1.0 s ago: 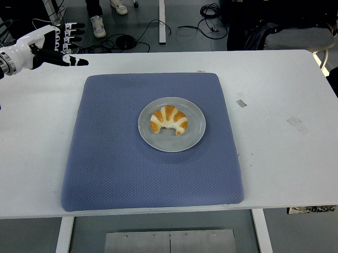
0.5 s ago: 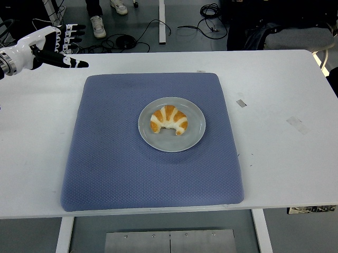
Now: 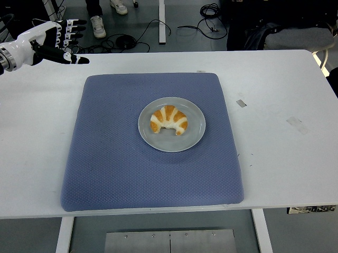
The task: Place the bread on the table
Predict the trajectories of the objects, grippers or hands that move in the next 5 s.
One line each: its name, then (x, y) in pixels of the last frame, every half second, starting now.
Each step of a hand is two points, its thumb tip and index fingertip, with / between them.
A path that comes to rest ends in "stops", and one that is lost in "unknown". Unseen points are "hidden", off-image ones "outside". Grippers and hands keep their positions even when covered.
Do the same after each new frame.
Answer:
white and black robot hand: (89, 61)/(87, 22) (102, 70)/(103, 31) (123, 80)/(130, 39) (143, 95)/(155, 57) (153, 111)/(169, 76) (158, 118)/(175, 85) (167, 122)/(184, 92) (165, 122)/(181, 96) (164, 123)/(179, 96) (165, 125)/(180, 99) (167, 128)/(182, 104)

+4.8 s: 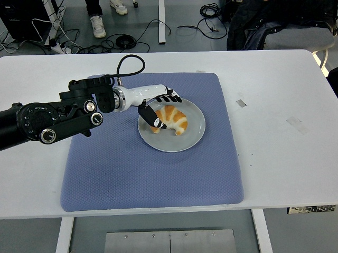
croissant bread: (169, 119) (169, 120) (167, 122) (165, 122) (159, 115) (141, 101) (114, 98) (103, 104) (103, 108) stops
white and black robot hand: (166, 128)/(182, 102) (168, 128)/(182, 107) (166, 129)/(179, 111) (165, 126)/(176, 112) (160, 117)/(170, 105) (142, 103)/(151, 91) (115, 99)/(124, 87) (104, 106)/(112, 93) (104, 110)/(112, 97) (104, 112)/(114, 86) (101, 89)/(105, 56)

